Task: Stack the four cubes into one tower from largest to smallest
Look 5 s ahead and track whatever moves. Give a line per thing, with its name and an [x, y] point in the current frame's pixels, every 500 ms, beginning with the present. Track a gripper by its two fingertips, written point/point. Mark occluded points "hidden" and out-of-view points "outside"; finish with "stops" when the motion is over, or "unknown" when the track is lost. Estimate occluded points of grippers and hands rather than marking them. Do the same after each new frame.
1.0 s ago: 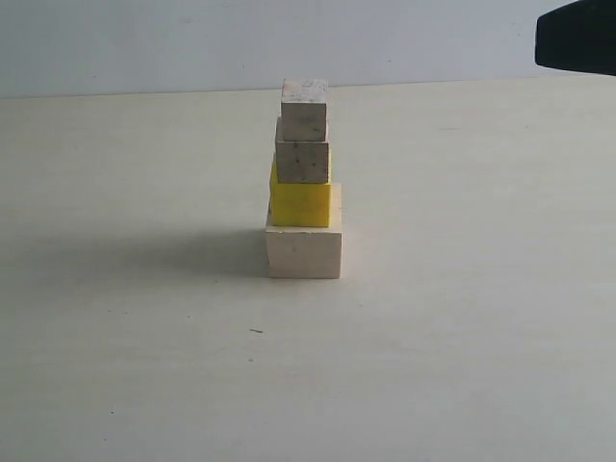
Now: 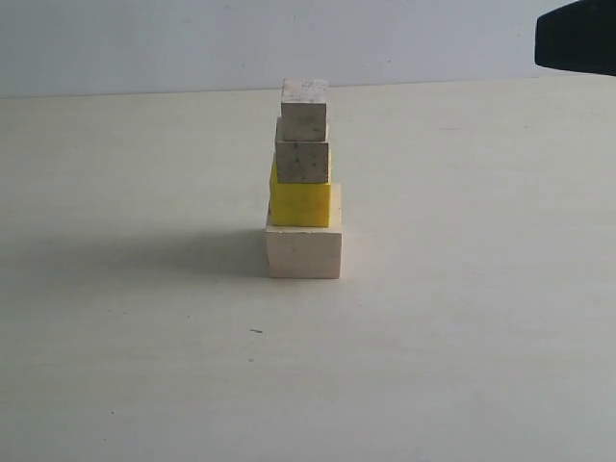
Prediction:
robot's right gripper: [538, 41]/[539, 41] [538, 41]/[539, 41] [538, 41]/[539, 41] [538, 41]/[539, 41] outside outside outside outside stops

